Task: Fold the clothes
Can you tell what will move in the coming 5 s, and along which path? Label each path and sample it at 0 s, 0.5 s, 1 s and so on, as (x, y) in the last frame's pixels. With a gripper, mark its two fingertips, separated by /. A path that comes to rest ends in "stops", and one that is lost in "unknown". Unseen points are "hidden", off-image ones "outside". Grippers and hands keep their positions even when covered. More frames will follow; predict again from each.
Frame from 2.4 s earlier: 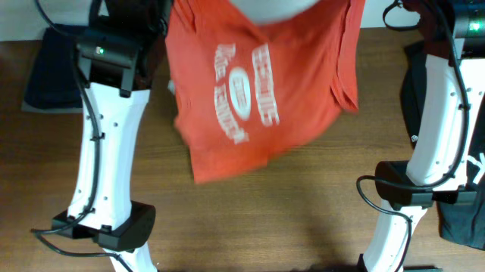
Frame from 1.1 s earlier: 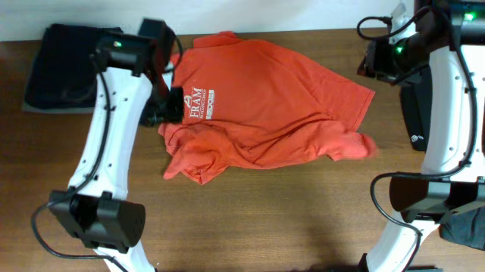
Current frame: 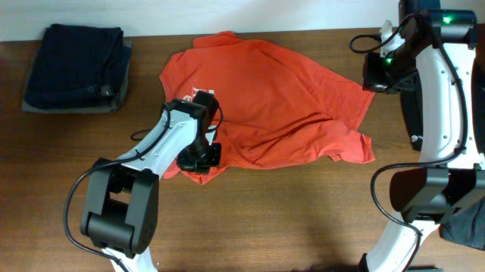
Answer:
red T-shirt with white logos: (256, 109) (256, 109) (256, 109) (256, 109) (256, 109) (255, 110) (252, 115) (249, 121) (242, 131) stops
robot's left gripper: (206, 173)/(207, 173) (208, 179)/(208, 179) (198, 197)/(198, 197) (199, 168)/(199, 168) (206, 165)/(206, 165) (209, 165)/(209, 165) (208, 173)/(208, 173) (196, 208)/(196, 208) (181, 210)/(181, 210) (178, 207)/(178, 207) (178, 207)/(178, 207)
robot's right gripper: (363, 88)/(368, 89) (356, 111)/(356, 111) (354, 111)/(354, 111) (353, 106)/(354, 106) (353, 105)/(354, 105) (353, 104)/(354, 104) (353, 103)/(354, 103) (353, 98)/(354, 98) (347, 102)/(347, 102) (340, 115)/(340, 115) (339, 113)/(339, 113)

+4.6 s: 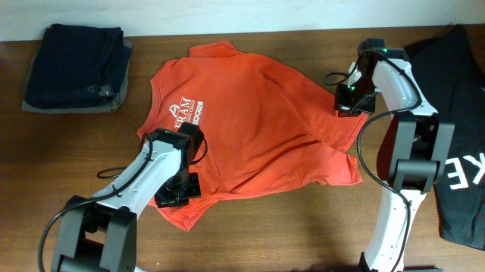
red T-shirt with white logos: (242, 131) (242, 131) (250, 126) (255, 122) (255, 122) (255, 122) (255, 122) (255, 122) (255, 122) (257, 124) (259, 126)
robot's left gripper: (178, 207)/(178, 207) (178, 207)/(178, 207) (179, 205)/(179, 205) (177, 203)/(177, 203) (177, 196)/(177, 196) (179, 190)/(179, 190) (181, 186)/(181, 186) stops
robot's right gripper: (339, 115)/(339, 115) (339, 110)/(339, 110) (346, 80)/(346, 80) (377, 69)/(382, 72) (393, 43)/(427, 59) (383, 96)/(421, 111) (365, 131)/(399, 134) (363, 133)/(390, 131) (366, 143)/(374, 142) (384, 144)/(384, 144) (393, 160)/(393, 160)

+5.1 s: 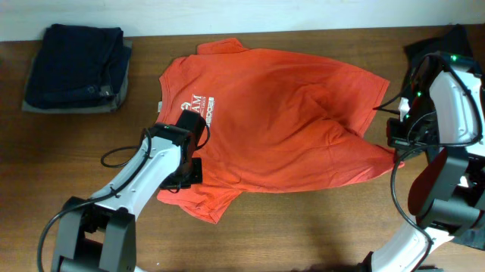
red T-shirt with white logos: (260, 127) (268, 130) (273, 132) (273, 132) (274, 132) (278, 132) (281, 132) (282, 132) (282, 132) (280, 133) (268, 138)
robot's left gripper: (181, 185)/(181, 185) (181, 185)/(181, 185) (182, 174)/(187, 173) (198, 157)/(202, 157) (203, 157)/(203, 157) (203, 158)/(203, 158) (203, 158)/(203, 158) (206, 146)/(206, 146) (203, 152)/(206, 152) (185, 157)/(185, 157) (167, 159)/(167, 159)
robot's right gripper: (396, 162)/(396, 162) (411, 175)/(418, 177) (384, 165)/(425, 180) (385, 115)/(385, 115) (366, 116)/(366, 116) (376, 114)/(376, 114) (387, 105)/(401, 107) (395, 69)/(414, 73) (353, 102)/(363, 105) (341, 109)/(352, 112) (341, 109)/(352, 111)

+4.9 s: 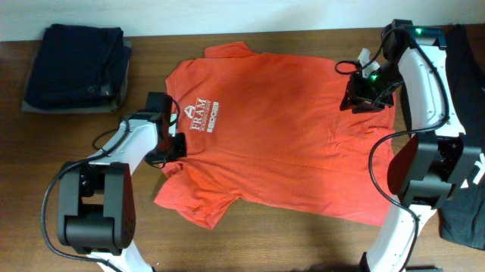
red T-shirt with white logos: (274, 136) (245, 147) (245, 147) (245, 147) (248, 147) (258, 145) stops
robot's left gripper: (174, 157)/(174, 157) (140, 171)/(140, 171) (139, 163)/(139, 163) (139, 162)/(139, 162) (139, 162)/(139, 162) (141, 160)/(141, 160) (154, 115)/(185, 111) (144, 123)/(182, 118) (124, 168)/(165, 152) (140, 204)/(176, 189) (154, 222)/(186, 208)
robot's right gripper: (341, 109)/(352, 111) (339, 120)/(345, 122) (336, 139)/(340, 140) (341, 134)/(346, 135) (351, 130)/(357, 131) (355, 118)/(377, 125) (356, 85)/(387, 98) (355, 96)/(386, 110) (355, 101)/(393, 112) (349, 116)/(391, 126) (338, 140)/(382, 148)

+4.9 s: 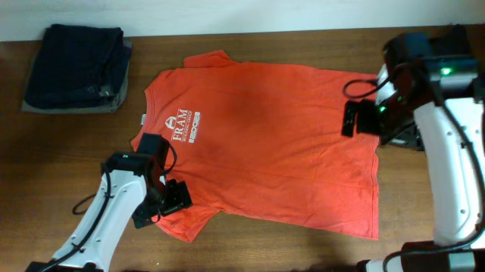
robot's left gripper: (153, 221)/(185, 207) (160, 220)/(185, 209) (154, 225)/(179, 214) (155, 229)/(180, 217) (171, 224)/(172, 224) (172, 215)/(172, 215) stops
robot's right gripper: (343, 133)/(387, 142) (336, 154)/(378, 161) (327, 158)/(368, 164) (326, 159)/(366, 166) (326, 155)/(366, 165) (329, 169)/(367, 187) (340, 195)/(371, 220) (335, 205)/(363, 233) (330, 210)/(356, 239) (325, 210)/(351, 238) (324, 210)/(350, 238)

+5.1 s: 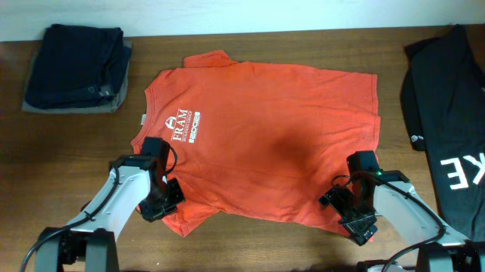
red T-shirt with white logos: (258, 145) (258, 145) (258, 145) (257, 145) (257, 145) (257, 142) (256, 134) (257, 127) (257, 124) stops
robot's left gripper: (172, 212)/(172, 212) (172, 212)/(172, 212) (172, 212)/(172, 212) (172, 212)/(172, 212) (172, 212)/(172, 212) (167, 198)/(167, 198) (165, 176)/(165, 176) (167, 148)/(167, 148) (169, 138)/(169, 138) (167, 135)/(167, 135) (154, 131)/(176, 122)
robot's right gripper: (325, 209)/(350, 238) (358, 193)/(384, 223) (361, 202)/(383, 233) (353, 213)/(372, 241) (366, 227)/(366, 227) (366, 215)/(366, 215) (374, 193)/(374, 194) (376, 180)/(376, 181) (373, 163)/(373, 163) (361, 156)/(361, 156) (365, 143)/(375, 156)

